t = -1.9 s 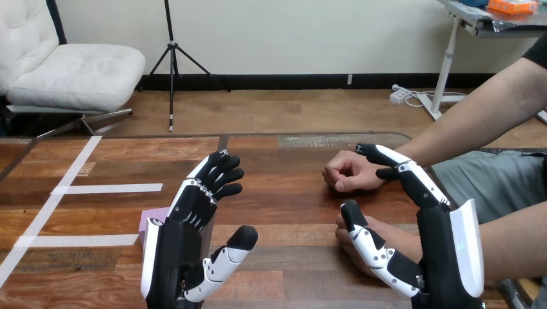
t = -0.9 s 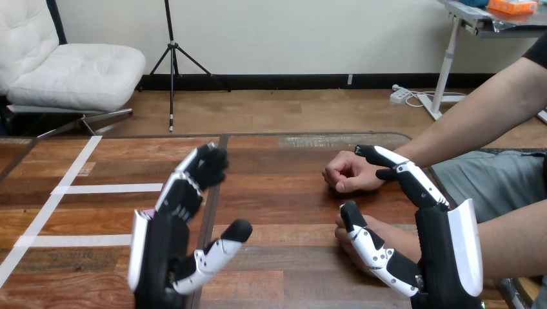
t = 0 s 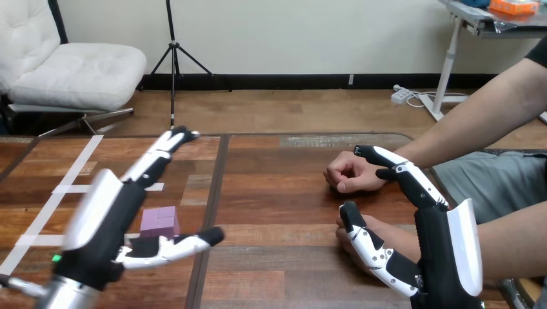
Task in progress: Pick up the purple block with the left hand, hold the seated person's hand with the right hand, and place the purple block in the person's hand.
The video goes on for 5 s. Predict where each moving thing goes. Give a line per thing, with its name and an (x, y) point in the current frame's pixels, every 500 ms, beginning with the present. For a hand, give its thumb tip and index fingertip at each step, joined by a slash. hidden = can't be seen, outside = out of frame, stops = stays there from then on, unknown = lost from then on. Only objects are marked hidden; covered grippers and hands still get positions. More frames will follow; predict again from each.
left robot hand: (221, 232)/(197, 134) (210, 239)/(190, 140) (203, 246)/(189, 152) (198, 254)/(191, 169) (197, 259)/(197, 178) (197, 261)/(204, 184) (190, 265)/(198, 190) (189, 261)/(196, 188) (191, 247)/(192, 169) (197, 231)/(196, 150) (196, 222)/(194, 140)

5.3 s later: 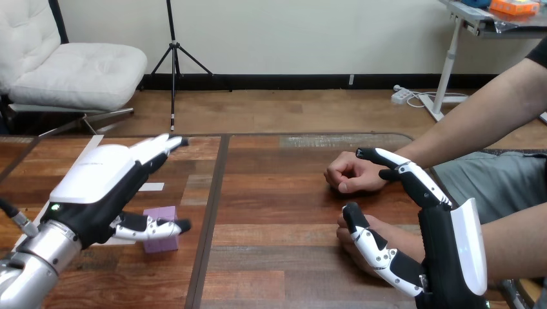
left robot hand: (190, 224)/(188, 142) (180, 244)/(184, 171) (178, 252)/(183, 178) (175, 251)/(178, 178) (175, 248)/(173, 176) (175, 245)/(168, 174) (177, 241)/(165, 173) (176, 237)/(163, 172) (180, 235)/(167, 172) (185, 237)/(173, 177) (188, 242)/(178, 184)
right robot hand: (348, 206)/(356, 153) (346, 207)/(354, 155) (345, 208)/(352, 157) (345, 209)/(351, 158) stops

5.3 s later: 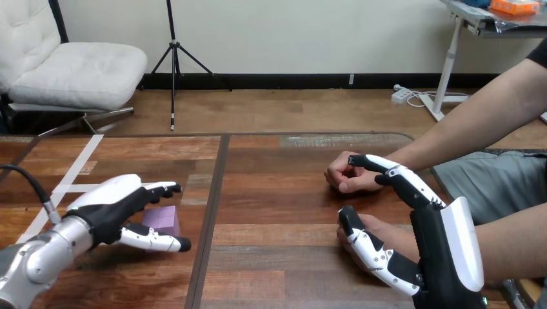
purple block: (160, 229) (160, 229) (160, 229) (160, 229) (159, 228) (157, 227) (155, 230) (154, 231) (155, 231) (164, 226) (178, 208)
left robot hand: (190, 245)/(180, 189) (193, 250)/(185, 191) (196, 254)/(191, 193) (193, 255)/(190, 193) (185, 253)/(185, 200) (175, 249)/(179, 211) (174, 249)/(173, 216) (174, 250)/(171, 218) (176, 250)/(172, 218) (185, 243)/(180, 212) (203, 223)/(191, 192)

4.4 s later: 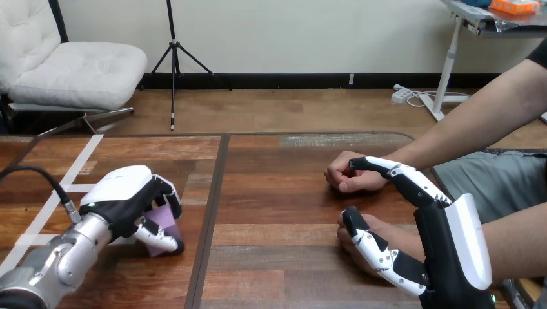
purple block: (161, 230) (175, 212) (181, 203) (185, 199) (190, 196) (194, 200) (197, 203) (200, 207) stops
left robot hand: (182, 247)/(178, 216) (199, 227)/(189, 196) (209, 214)/(194, 183) (214, 205)/(196, 175) (220, 201)/(199, 169) (224, 206)/(202, 172) (226, 210)/(205, 176) (229, 213)/(207, 180) stops
right robot hand: (348, 209)/(350, 163) (348, 209)/(350, 163) (348, 209)/(351, 163) (347, 210)/(351, 162) (352, 219)/(358, 159) (382, 250)/(387, 164) (403, 265)/(400, 182) (423, 280)/(414, 200) (436, 280)/(415, 206) (437, 285)/(412, 216) (435, 294)/(410, 225)

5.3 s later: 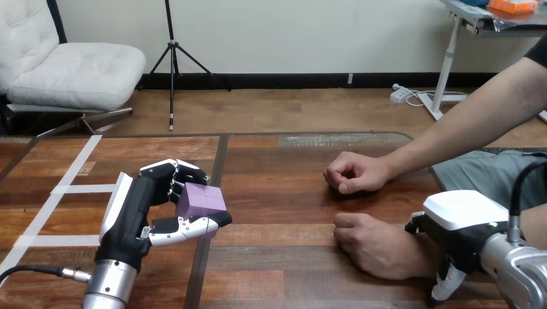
right robot hand: (433, 300)/(408, 230) (432, 298)/(404, 229) (432, 297)/(406, 229) (432, 295)/(412, 231) (432, 291)/(416, 232) (431, 286)/(418, 232) (431, 285)/(418, 232) (431, 284)/(419, 231) (430, 283)/(419, 231) (429, 282)/(419, 231) (426, 278)/(418, 229)
human hand on the left: (336, 219)/(338, 233) (336, 219)/(338, 233) (336, 219)/(338, 232) (336, 219)/(338, 232) (336, 219)/(338, 232) (336, 219)/(338, 232) (336, 219)/(338, 232) (336, 218)/(337, 231) (337, 216)/(336, 229) (337, 213)/(334, 226) (329, 210)/(322, 228)

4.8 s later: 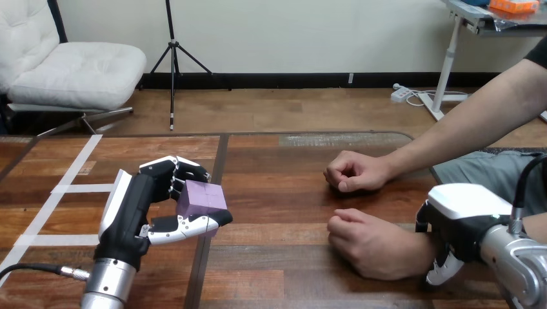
purple block: (202, 207) (215, 209) (232, 212) (238, 212) (243, 213) (245, 217) (247, 219) (256, 220) (268, 229) (268, 234) (269, 240)
left robot hand: (232, 216)/(209, 179) (244, 219)/(220, 180) (260, 222)/(238, 182) (267, 222)/(245, 181) (272, 224)/(250, 183) (274, 228)/(253, 187) (276, 230)/(256, 189) (284, 235)/(264, 190) (295, 248)/(276, 199) (296, 252)/(279, 204) (297, 257)/(282, 209)
right robot hand: (429, 281)/(419, 231) (421, 273)/(416, 224) (409, 259)/(405, 210) (405, 254)/(400, 205) (400, 250)/(395, 200) (397, 248)/(390, 198) (393, 243)/(383, 194) (384, 241)/(370, 190) (375, 239)/(362, 190) (371, 239)/(358, 191) (367, 239)/(353, 192)
human hand on the left: (335, 213)/(331, 225) (320, 206)/(308, 232) (310, 201)/(271, 254) (308, 200)/(262, 258) (304, 200)/(256, 262) (298, 200)/(255, 265) (290, 198)/(251, 267) (277, 194)/(242, 265) (259, 201)/(240, 270) (254, 210)/(244, 271) (249, 218)/(249, 272)

